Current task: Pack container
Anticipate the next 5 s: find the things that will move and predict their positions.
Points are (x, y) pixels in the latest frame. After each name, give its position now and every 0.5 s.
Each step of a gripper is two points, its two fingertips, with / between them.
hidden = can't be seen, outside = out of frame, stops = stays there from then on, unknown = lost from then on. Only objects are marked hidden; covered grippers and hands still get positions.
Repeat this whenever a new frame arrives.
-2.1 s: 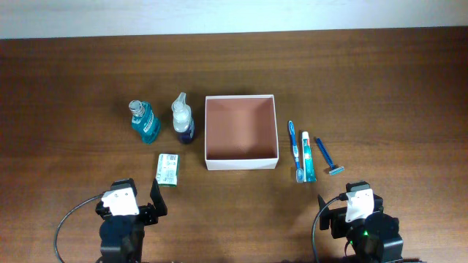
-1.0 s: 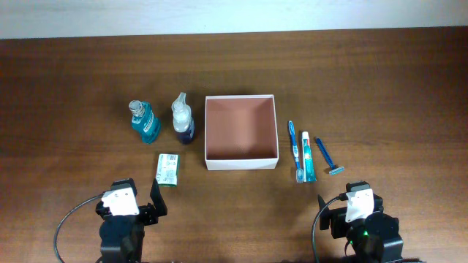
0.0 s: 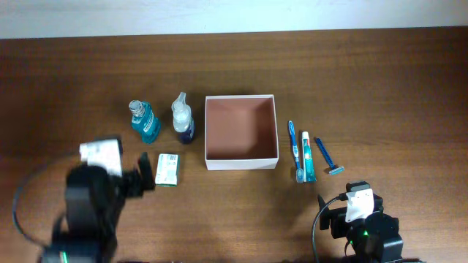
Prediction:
teal mouthwash bottle: (146, 123) (146, 123) (146, 123) (144, 123) (136, 107) (186, 95) (238, 111) (260, 117) stops
robot's left gripper: (100, 159)/(144, 154) (94, 90)/(138, 89) (119, 104)/(152, 106) (136, 111)/(151, 113) (129, 93)/(142, 94) (180, 77)/(196, 82) (252, 95)/(263, 101) (251, 98)/(276, 112) (239, 89)/(273, 107) (171, 75)/(213, 86) (164, 109)/(200, 116)

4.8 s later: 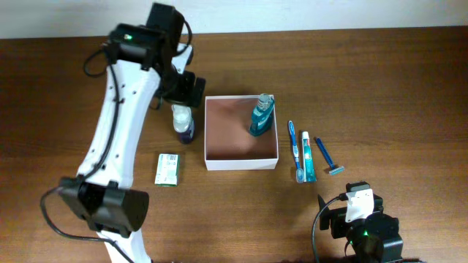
clear pump bottle with purple liquid: (183, 121) (183, 121) (183, 121) (184, 119) (187, 107) (220, 104) (240, 118) (244, 114) stops
robot's left gripper: (160, 99)/(198, 106) (167, 114)/(198, 118) (170, 114)/(194, 116) (177, 118)/(188, 118) (168, 95)/(184, 96) (211, 91)/(227, 95) (234, 106)/(248, 110) (223, 104)/(256, 113) (179, 62)/(222, 68) (91, 70)/(150, 74) (84, 80)/(145, 87)
robot's right gripper: (319, 196)/(356, 189) (319, 196)/(356, 189) (319, 196)/(356, 189) (319, 196)/(356, 189) (319, 196)/(356, 189) (319, 196)/(356, 189) (319, 196)/(356, 189) (319, 196)/(356, 189) (319, 196)/(356, 189) (319, 196)/(356, 189) (310, 188)/(345, 175)

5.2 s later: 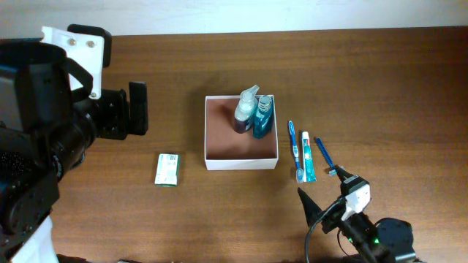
blue and white toothbrush: (295, 152) (295, 152) (295, 152) (295, 152) (295, 152) (295, 152) (301, 152) (303, 154) (295, 140) (248, 145) (243, 138)
robot's right gripper: (300, 188)/(333, 169) (299, 183)/(331, 173) (290, 138)/(322, 135) (289, 149)/(307, 151) (287, 153)/(302, 154) (290, 154)/(300, 155) (298, 154)/(304, 154) (303, 162)/(304, 162) (292, 144)/(292, 144) (237, 143)/(237, 143) (245, 147)/(253, 128)

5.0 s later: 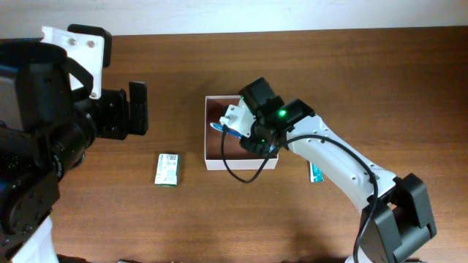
teal toothpaste tube: (314, 157) (314, 157) (314, 157) (314, 157) (313, 156) (312, 145) (258, 143) (241, 146) stops
robot's right gripper: (245, 145)/(251, 130) (257, 144)/(270, 126) (302, 135)/(323, 135) (306, 153)/(322, 155) (307, 157)/(311, 157) (305, 135)/(306, 135) (240, 138)/(240, 138) (245, 144)/(251, 131) (321, 117)/(345, 114) (322, 147)/(343, 149) (326, 152)/(331, 153)

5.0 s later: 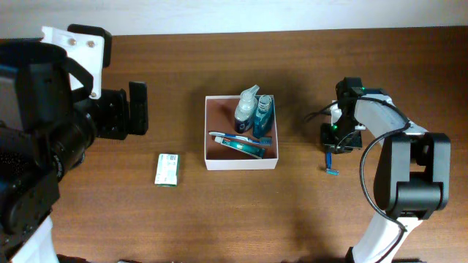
blue disposable razor: (330, 156) (290, 151) (250, 146) (242, 146) stops
robot's left gripper: (81, 81)/(143, 88) (81, 81)/(143, 88) (81, 81)/(143, 88) (81, 81)/(143, 88) (81, 81)/(143, 88) (81, 81)/(143, 88) (81, 81)/(143, 88) (81, 81)/(143, 88) (81, 81)/(143, 88) (80, 81)/(142, 88) (29, 85)/(99, 83)
robot's right gripper: (326, 153)/(331, 153) (334, 134)/(335, 134) (253, 143)/(253, 143) (239, 144)/(242, 132) (237, 146)/(268, 112) (347, 86)/(399, 81) (336, 175)/(376, 173) (322, 196)/(357, 195) stops

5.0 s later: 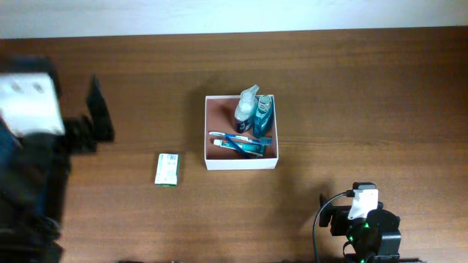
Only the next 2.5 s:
robot's left gripper: (29, 85)/(99, 83) (112, 166)/(156, 168) (129, 176)/(168, 180) stops

